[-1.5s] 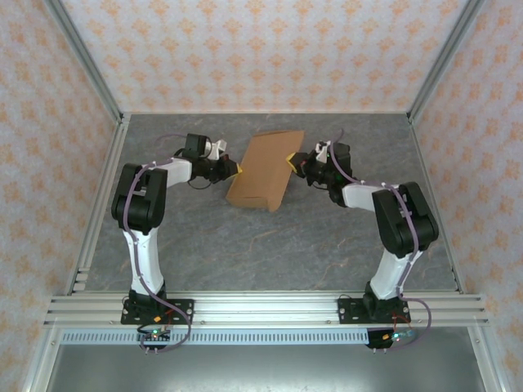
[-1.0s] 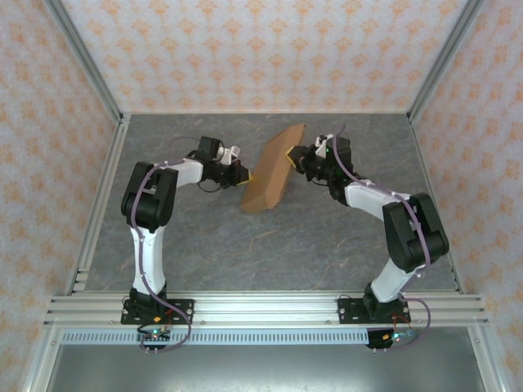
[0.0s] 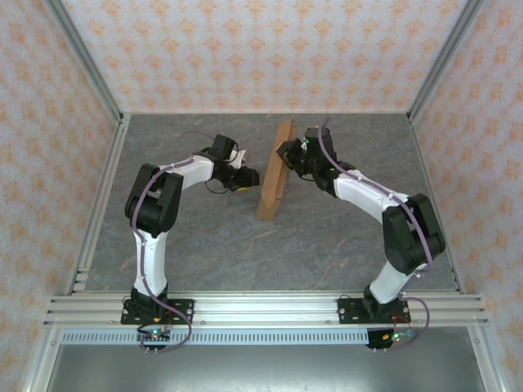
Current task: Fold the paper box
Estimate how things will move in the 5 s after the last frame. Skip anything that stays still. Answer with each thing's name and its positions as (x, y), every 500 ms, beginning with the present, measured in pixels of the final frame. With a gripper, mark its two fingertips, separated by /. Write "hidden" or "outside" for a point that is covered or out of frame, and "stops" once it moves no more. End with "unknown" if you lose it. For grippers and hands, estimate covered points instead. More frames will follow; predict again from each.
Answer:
brown cardboard box: (275, 170) (274, 169) (273, 168) (271, 167) (270, 167) (269, 167) (268, 165) (266, 163) (268, 166) (275, 178) (278, 183)
robot's left gripper: (248, 186)/(258, 184) (230, 168)/(247, 169) (244, 179)/(271, 191) (254, 181)/(281, 194) (249, 175)/(278, 187) (255, 184)/(284, 197) (264, 186)/(280, 193) (258, 189)/(273, 195) (241, 186)/(255, 193) (249, 194)/(259, 205) (242, 186)/(248, 198)
robot's right gripper: (278, 150)/(279, 151) (274, 148)/(275, 149) (272, 146)/(274, 148) (273, 146)/(275, 148) (273, 146)/(275, 148) (273, 146)/(275, 148) (273, 146)/(275, 148) (269, 143)/(275, 150) (290, 129)/(301, 140) (311, 123)/(327, 129) (310, 146)/(325, 139)

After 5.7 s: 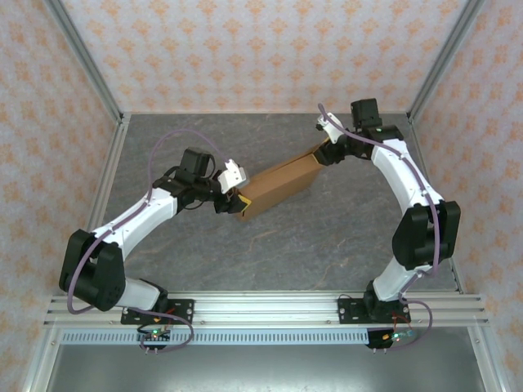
brown cardboard box: (280, 184) (280, 183) (280, 182) (282, 180) (285, 176) (284, 175) (284, 169) (284, 165) stops
robot's left gripper: (245, 189)/(249, 202) (245, 189)/(249, 202) (245, 187)/(250, 200) (242, 183)/(249, 199) (236, 178)/(250, 196) (236, 178)/(249, 192) (239, 174)/(248, 182) (239, 172)/(246, 177) (237, 169)/(247, 177) (234, 168)/(248, 178) (230, 168)/(248, 179)
robot's right gripper: (315, 154)/(324, 145) (321, 148)/(325, 144) (320, 149)/(321, 149) (323, 143)/(323, 143) (326, 146)/(326, 146) (325, 145)/(325, 145) (323, 139)/(323, 139) stops

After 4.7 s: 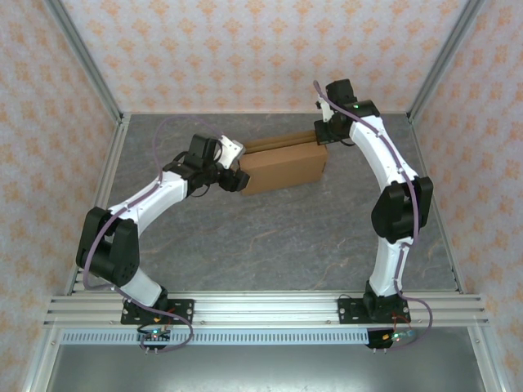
robot's left gripper: (232, 168)/(247, 178) (227, 165)/(246, 177) (217, 156)/(234, 162) (227, 151)/(235, 154) (234, 152)/(235, 152) (235, 151)/(236, 151) (238, 150)/(238, 150) (236, 150)/(237, 150) (237, 149)/(237, 149) stops

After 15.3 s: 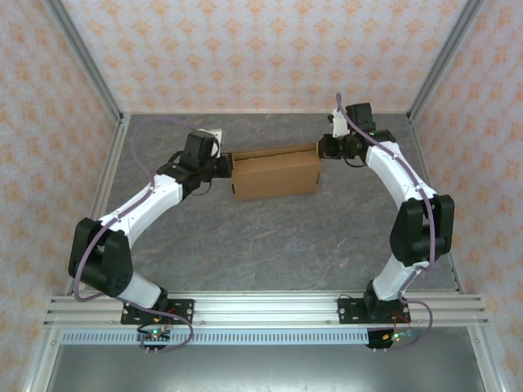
robot's left gripper: (229, 162)/(229, 162) (225, 164)/(225, 164) (223, 166)/(224, 166) (226, 168)/(226, 168) (225, 170)/(225, 170) (228, 175)/(228, 175) (224, 181)/(231, 179) (206, 183)/(232, 183) (202, 149)/(228, 156) (211, 132)/(233, 142) (226, 141)/(242, 153)

